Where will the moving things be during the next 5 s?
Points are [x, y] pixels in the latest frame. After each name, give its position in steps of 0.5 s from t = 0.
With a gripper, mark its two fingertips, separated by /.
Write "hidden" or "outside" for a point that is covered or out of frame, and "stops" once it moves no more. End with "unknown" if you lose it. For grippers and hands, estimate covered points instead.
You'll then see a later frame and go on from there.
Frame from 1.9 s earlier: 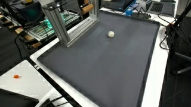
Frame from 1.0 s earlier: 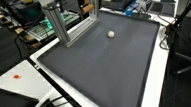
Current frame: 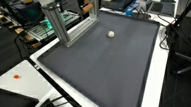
wooden roller: [87, 5] [87, 5] [87, 4] [87, 4] [87, 4] [88, 2] [91, 1] [94, 0] [105, 1] [112, 8] [113, 19]

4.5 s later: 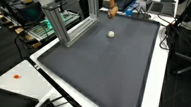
wooden roller: [113, 8] [113, 20] [113, 21] [112, 25] [112, 28] [112, 29] [110, 29] [108, 29] [107, 29] [109, 30] [112, 31]
black robot gripper: outside [110, 7]/[113, 4] [110, 7]/[113, 4] [109, 12]/[113, 9] [108, 16]/[113, 12] [108, 17]/[112, 13] [106, 17]/[111, 13] [104, 17]/[108, 14] [104, 18]/[108, 14] [105, 18]/[111, 15] [107, 18]/[114, 15]

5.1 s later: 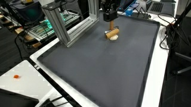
white dough: [113, 37] [114, 37] [114, 37] [113, 36] [113, 35] stops
wooden roller: [112, 31] [114, 32] [115, 36] [115, 34] [115, 30] [116, 27] [115, 27] [113, 28] [111, 27] [108, 27] [111, 26]
black robot gripper: [107, 18]/[114, 15] [109, 18]/[117, 16] [110, 22]/[119, 20] [110, 21]/[119, 19] [111, 18]/[118, 15] [112, 14]/[118, 11] [111, 14]/[116, 11] [110, 15]/[114, 12] [107, 15]/[111, 12] [105, 15]/[108, 12] [108, 14]/[111, 11]

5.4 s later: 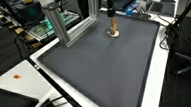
wooden roller: [113, 26] [113, 28] [114, 28] [115, 28] [116, 28] [117, 28] [117, 28] [117, 28] [115, 28] [112, 29] [109, 29]
black robot gripper: [111, 13]/[112, 10] [112, 15]/[112, 11] [115, 15]/[113, 12] [116, 15]/[113, 12] [117, 15]/[114, 12] [118, 15]/[115, 12] [118, 15]/[115, 12] [118, 16]/[115, 12] [116, 16]/[114, 12] [113, 16]/[111, 12] [111, 17]/[109, 13]

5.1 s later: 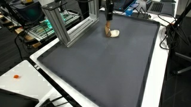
wooden roller: [108, 29] [109, 29] [112, 28] [117, 27] [118, 27] [117, 27] [114, 28] [112, 28] [112, 28] [117, 28] [121, 28]
black robot gripper: [110, 17]/[108, 13] [111, 16]/[110, 13] [113, 15]/[113, 12] [118, 15]/[117, 11] [119, 15]/[117, 11] [118, 14]/[117, 11] [116, 14]/[114, 11] [114, 15]/[113, 11] [113, 16]/[112, 12] [117, 15]/[116, 11] [121, 15]/[120, 12]

